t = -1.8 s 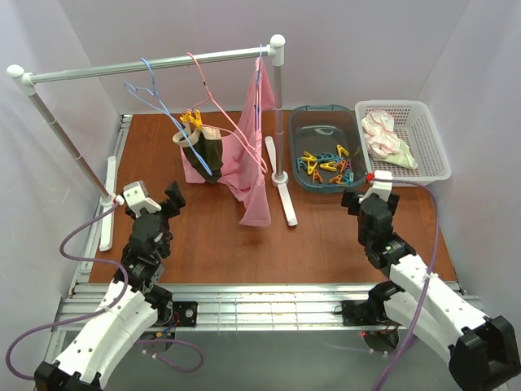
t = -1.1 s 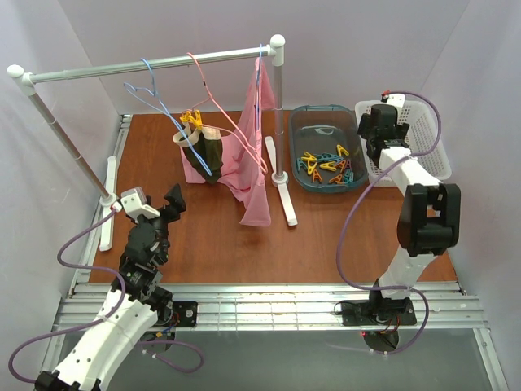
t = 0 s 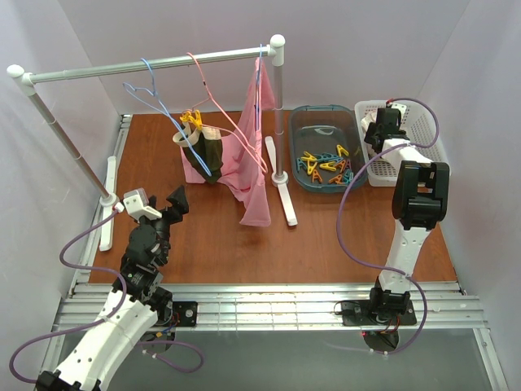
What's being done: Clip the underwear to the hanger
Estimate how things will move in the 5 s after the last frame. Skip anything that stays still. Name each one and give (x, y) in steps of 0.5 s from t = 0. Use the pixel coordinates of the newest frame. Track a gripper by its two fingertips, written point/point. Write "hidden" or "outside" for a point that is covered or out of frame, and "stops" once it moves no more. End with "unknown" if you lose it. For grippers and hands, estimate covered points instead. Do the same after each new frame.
white underwear with pink trim: (379, 134) (378, 134) (377, 135) hidden (361, 165) (310, 220) (293, 250) (290, 246) (291, 232) (293, 223) (294, 224)
left gripper: (155, 195)/(183, 185) (154, 195)/(182, 185) (152, 195)/(181, 185) (154, 195)/(182, 185) (156, 195)/(184, 185) (158, 194)/(185, 185) (160, 193)/(186, 185) (177, 200)/(198, 196) (201, 207)/(221, 206) (228, 219)/(247, 221) (248, 234)/(263, 239)
right gripper: (370, 126)/(392, 133) (373, 126)/(387, 131) (375, 126)/(381, 128) (362, 133)/(366, 134) (351, 152)/(355, 150) (320, 197)/(322, 195) (300, 223)/(301, 221) (292, 208)/(294, 205) (294, 193)/(296, 191) (297, 186)/(298, 183) (298, 192)/(300, 189)

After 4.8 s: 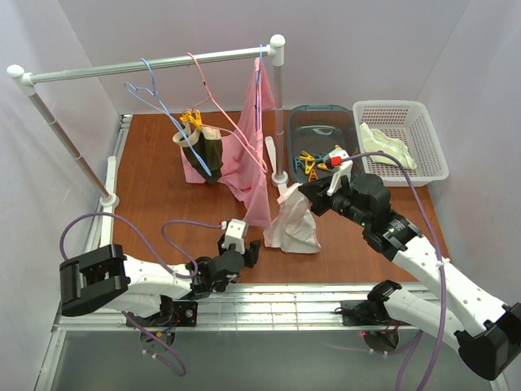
white underwear with pink trim: (294, 224) (295, 225) (295, 226) (295, 227) (296, 229) (293, 233) (284, 240) (275, 249) (273, 256) (272, 259) (268, 264)
left gripper: (246, 235)/(261, 240) (252, 234)/(266, 236) (258, 232)/(271, 235) (261, 227)/(270, 230) (268, 226)/(273, 229) (269, 225)/(272, 228) (258, 220)/(261, 223) (247, 216)/(250, 219) (244, 222)/(246, 224) (240, 225)/(242, 228) (236, 226)/(238, 229)
right gripper: (298, 189)/(300, 187) (299, 195)/(300, 193) (299, 200)/(300, 197) (298, 203)/(300, 201) (298, 206)/(299, 204) (296, 217)/(297, 214) (289, 247)/(291, 244) (283, 275)/(285, 270) (283, 239)/(286, 227) (288, 237)/(288, 222) (289, 253)/(289, 239)

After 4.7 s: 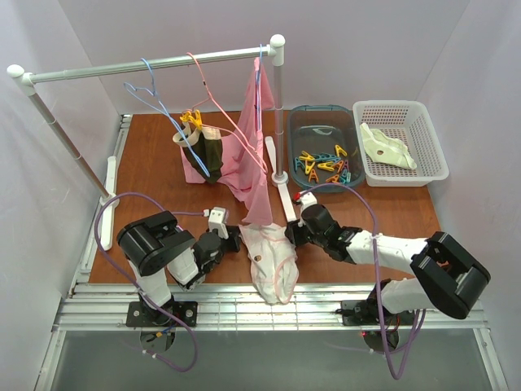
white underwear with pink trim: (272, 260) (265, 266) (266, 266) (266, 266) (264, 266) (260, 266) (263, 268) (276, 265) (291, 262) (297, 258) (300, 254)
left gripper: (238, 226)/(240, 229) (235, 226)/(238, 229) (235, 226)/(238, 229) (235, 226)/(238, 228) (238, 226)/(240, 229) (241, 227)/(243, 229) (249, 233)/(251, 235) (260, 240)/(261, 242) (272, 254)/(273, 257) (275, 248)/(277, 251) (276, 234)/(277, 237)
right gripper: (288, 239)/(288, 226) (290, 261)/(290, 245) (285, 252)/(284, 239) (279, 244)/(279, 233) (280, 242)/(280, 234) (282, 242)/(283, 237) (281, 246)/(283, 243) (292, 241)/(294, 239) (308, 235)/(311, 233) (314, 228)/(317, 226) (316, 221)/(319, 219)

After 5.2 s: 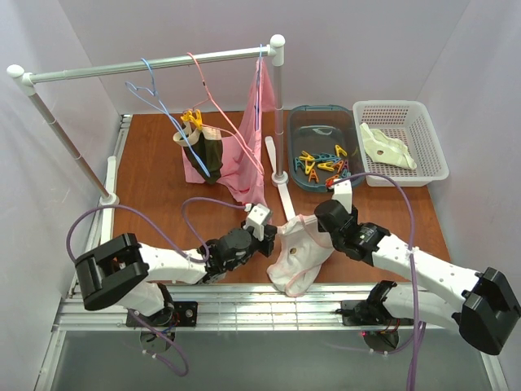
white underwear with pink trim: (301, 252) (308, 246) (312, 244) (316, 242) stops
light blue wire hanger: (164, 116) (164, 116) (164, 116) (164, 116) (159, 123) (157, 123) (154, 119) (156, 117) (157, 119) stops
left gripper: (276, 227)/(278, 230) (287, 212)/(289, 215) (293, 202)/(303, 208) (288, 197)/(304, 204) (285, 223)/(300, 232) (291, 245)/(305, 256) (259, 241)/(273, 247) (203, 223)/(219, 218) (159, 206)/(182, 191) (123, 184)/(150, 165) (125, 137)/(152, 120)
right gripper: (317, 218)/(320, 215) (324, 212)/(326, 209) (328, 210)/(332, 207) (332, 216)/(341, 207) (321, 232)/(327, 217) (320, 235)/(324, 219) (318, 223)/(323, 207) (315, 202)/(319, 188) (323, 194)/(327, 179) stops

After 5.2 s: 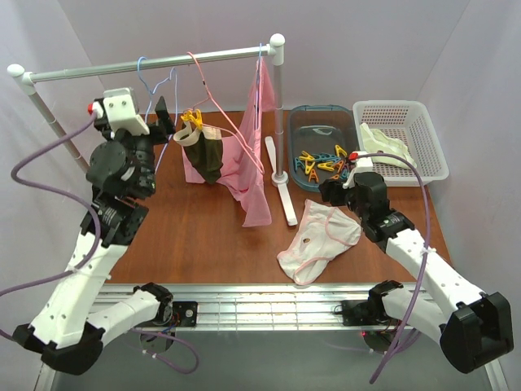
light blue wire hanger: (159, 123) (161, 122) (165, 117) (175, 112) (162, 123) (166, 116) (161, 112) (155, 130) (170, 148) (184, 165) (198, 183)
left gripper: (137, 111)/(162, 96) (125, 103)/(147, 100) (139, 106)/(161, 101) (147, 101)/(173, 99) (160, 101)/(171, 100) (160, 104)/(163, 107) (159, 100)/(161, 103) (152, 124)/(155, 126) (166, 142)/(169, 145) (181, 161)/(183, 163) (195, 179)/(197, 182)
right gripper: (320, 193)/(326, 180) (321, 193)/(327, 180) (320, 194)/(326, 182) (320, 194)/(326, 182) (320, 194)/(326, 182) (319, 194)/(326, 182) (319, 194)/(326, 182) (317, 194)/(326, 182) (307, 194)/(314, 182) (296, 194)/(303, 182) (285, 194)/(292, 181)

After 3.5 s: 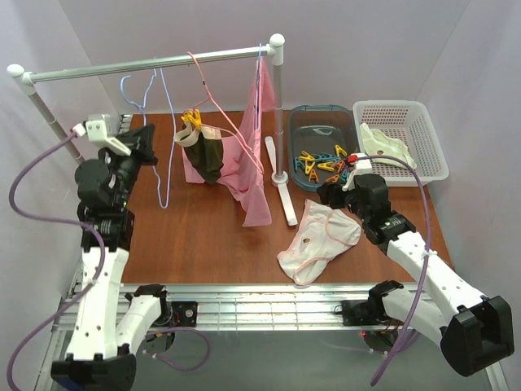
light blue wire hanger: (155, 130) (170, 148) (184, 165) (198, 183) (213, 200) (227, 218) (241, 235) (256, 253) (267, 248) (276, 243) (277, 243)
left gripper: (152, 124)/(155, 126) (166, 142)/(169, 145) (181, 161)/(183, 163) (195, 179)/(197, 182) (209, 198)/(211, 200) (223, 216)/(225, 219) (237, 235)/(239, 237) (252, 253)/(253, 256) (264, 245)/(265, 248) (271, 244)/(272, 246) (270, 242)/(271, 244)
right gripper: (317, 194)/(326, 182) (307, 194)/(314, 182) (296, 194)/(303, 182) (285, 194)/(292, 181) (274, 193)/(281, 181) (263, 193)/(270, 180) (253, 193)/(259, 180) (242, 193)/(247, 179) (277, 209)/(278, 195) (297, 224)/(297, 213) (296, 237)/(298, 225)

